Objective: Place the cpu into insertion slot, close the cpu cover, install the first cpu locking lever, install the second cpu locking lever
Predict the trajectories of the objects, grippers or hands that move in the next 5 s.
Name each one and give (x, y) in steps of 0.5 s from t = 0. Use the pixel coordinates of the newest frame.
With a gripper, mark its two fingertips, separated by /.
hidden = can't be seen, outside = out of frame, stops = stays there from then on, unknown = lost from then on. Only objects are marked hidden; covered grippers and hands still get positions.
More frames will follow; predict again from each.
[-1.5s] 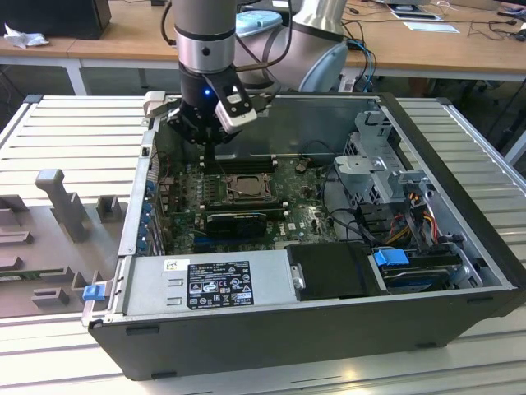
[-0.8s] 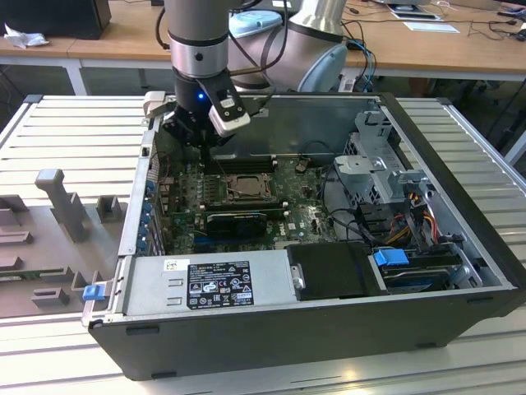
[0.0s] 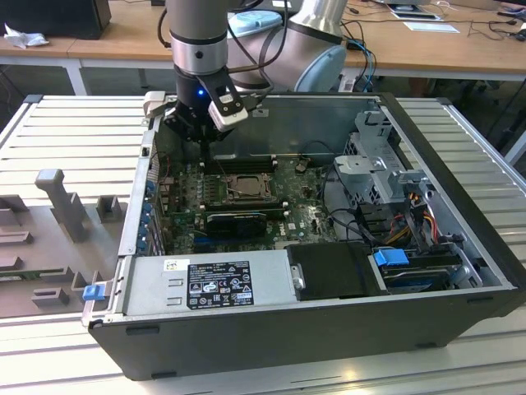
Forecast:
metal cpu locking lever: (221, 167) (222, 167) (223, 167) (224, 166) (226, 166) (232, 167) (238, 167) (243, 168) stops
gripper: (205, 157)/(205, 157) (206, 157)/(206, 157) (208, 157)/(208, 157) (210, 156)/(210, 156) (219, 156)/(218, 156) (228, 156)/(228, 156) (230, 154)/(230, 154) (231, 156)/(231, 156) (238, 160)/(238, 160) (245, 161)/(245, 161) (247, 161)/(247, 161)

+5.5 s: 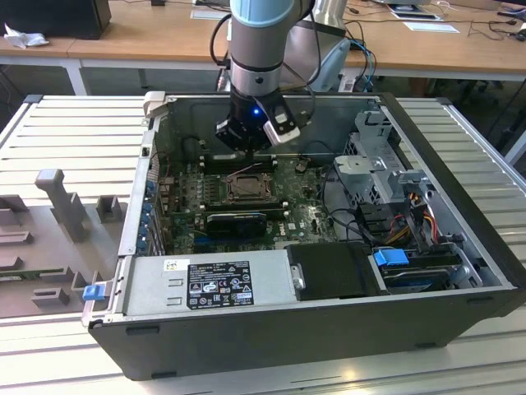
gripper: (248, 163)/(248, 163) (248, 164)/(248, 164) (251, 165)/(250, 165) (253, 167)/(252, 167) (254, 169)/(253, 169) (254, 171)/(254, 171) (255, 172)/(254, 172) (255, 174)/(255, 174) (255, 170)/(255, 170) stops

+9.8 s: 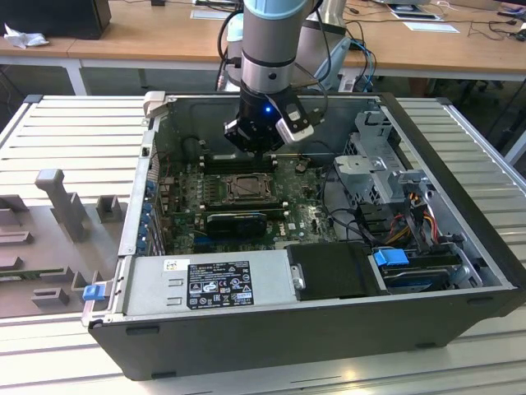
gripper: (257, 165)/(256, 165) (257, 164)/(256, 164) (257, 160)/(257, 160) (258, 164)/(258, 164) (259, 173)/(259, 173) (261, 183)/(260, 183) (255, 187)/(255, 187) (247, 191)/(247, 191) (242, 196)/(242, 196) (238, 198)/(238, 198) (234, 200)/(234, 200)

